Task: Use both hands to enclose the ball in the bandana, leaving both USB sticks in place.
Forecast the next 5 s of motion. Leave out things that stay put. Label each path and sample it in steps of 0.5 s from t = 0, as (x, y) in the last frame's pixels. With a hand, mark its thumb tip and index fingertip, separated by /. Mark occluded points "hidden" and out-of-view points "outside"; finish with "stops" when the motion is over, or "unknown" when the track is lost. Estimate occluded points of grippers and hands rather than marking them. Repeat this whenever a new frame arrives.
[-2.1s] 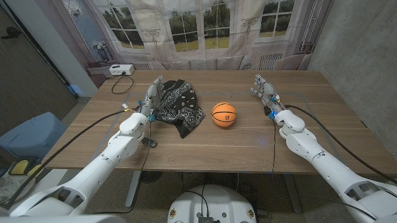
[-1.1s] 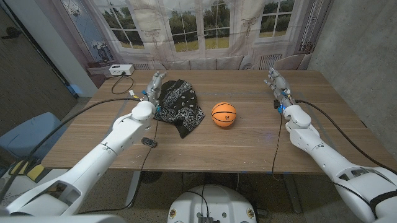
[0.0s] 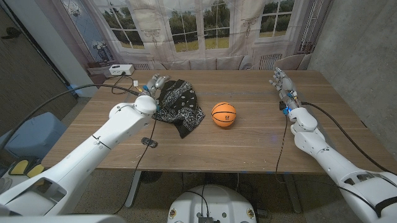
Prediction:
left robot hand: (169, 77)/(158, 75) (164, 85)/(150, 81) (157, 90)/(142, 87) (152, 97)/(136, 98) (147, 105)/(129, 108) (143, 108)/(127, 112) (142, 108)/(130, 113) (141, 108)/(135, 111) (145, 109)/(140, 112) (149, 102)/(143, 105) (151, 91)/(144, 91)

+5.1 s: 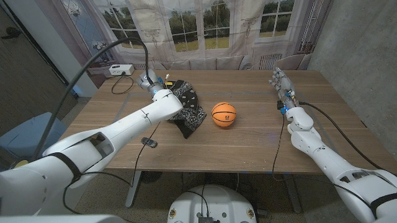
black patterned bandana: (182, 107) (181, 100) (181, 90) (181, 80) (185, 69) (205, 59) (226, 58) (246, 59) (246, 61) (241, 63) (238, 65)
left robot hand: (152, 89)/(145, 89) (156, 62)/(149, 61) (163, 39)/(156, 36) (175, 19)/(168, 16) (190, 2)/(184, 0) outside outside outside outside outside outside
right robot hand: (269, 81)/(275, 68) (271, 80)/(278, 67) (274, 80)/(281, 67) (277, 81)/(283, 68) (278, 84)/(285, 71) (280, 85)/(287, 71) (281, 85)/(289, 72) (284, 85)/(291, 72) (281, 83)/(289, 72) (277, 79)/(287, 72) (267, 76)/(278, 68)

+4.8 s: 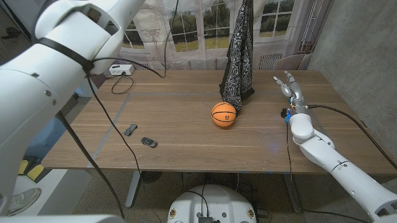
black patterned bandana: (238, 64) (239, 67) (238, 69) (235, 71) (233, 73) (228, 76) (226, 75) (225, 64) (221, 52) (219, 37) (237, 36)
left robot hand: outside (253, 1)/(251, 0) (256, 2)/(253, 1) (254, 5)/(249, 4) (245, 10)/(241, 9) (226, 16)/(222, 15) (221, 12)/(217, 13) (223, 3)/(219, 4) outside outside outside
right robot hand: (274, 77)/(285, 72) (257, 74)/(268, 63) (246, 74)/(253, 61) (246, 73)/(251, 67) (251, 72)/(254, 65) (260, 68)/(261, 62) (268, 72)/(270, 66) (267, 78)/(269, 72) (263, 82)/(266, 76) (257, 84)/(263, 77) (250, 84)/(262, 75)

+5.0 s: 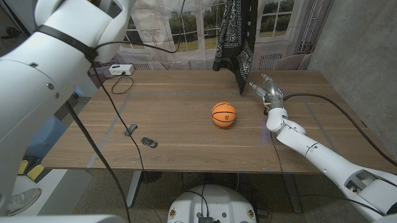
black patterned bandana: (237, 36) (247, 36) (233, 34) (225, 32) (230, 30) (234, 30) (228, 30) (217, 30) (215, 29) (232, 29) (238, 31)
right robot hand: (250, 84)/(262, 75) (254, 84)/(261, 81) (250, 80)/(260, 79) (242, 81)/(251, 80) (237, 83)/(248, 78) (241, 80)/(254, 74) (249, 79)/(251, 77) (250, 77)/(256, 69) (233, 86)/(241, 73) (231, 84)/(242, 77) (241, 81)/(248, 77)

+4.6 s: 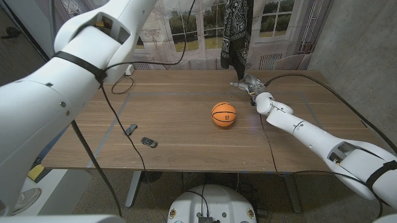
black patterned bandana: (236, 28) (238, 32) (239, 38) (233, 50) (229, 60) (233, 64) (238, 66) (243, 64) (244, 74) (244, 88) (242, 93)
left robot hand: outside outside outside outside outside outside (184, 2)/(180, 7) (178, 7)/(174, 13) (180, 23)/(174, 29) (179, 43)/(174, 48) (175, 52)/(170, 58)
right robot hand: (231, 84)/(242, 78) (244, 80)/(251, 76) (257, 77)/(261, 74) (270, 74)/(274, 69) (287, 71)/(291, 65) (304, 66)/(310, 61) (319, 60)/(326, 55) (328, 54)/(335, 47) (327, 54)/(334, 45) (322, 62)/(328, 54) (317, 71)/(321, 63)

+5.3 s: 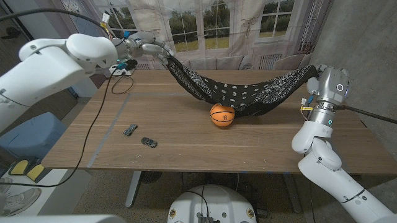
black patterned bandana: (241, 95) (239, 100) (239, 106) (238, 111) (237, 115) (237, 116) stops
left robot hand: (173, 56)/(168, 63) (170, 68)/(164, 74) (171, 85)/(165, 89) (175, 94)/(169, 100) (183, 90)/(178, 100) (191, 85)/(187, 93) (193, 79)/(185, 73) (195, 74)/(184, 63) (207, 81)/(190, 72) (213, 90)/(205, 74) (220, 94)/(216, 79)
right robot hand: (315, 76)/(319, 68) (313, 86)/(319, 79) (311, 96)/(318, 90) (309, 104)/(315, 99) (304, 108)/(311, 102) (308, 105)/(320, 100) (306, 99)/(325, 101) (296, 101)/(318, 100) (297, 92)/(315, 90) (315, 76)/(338, 72) (321, 69)/(345, 63)

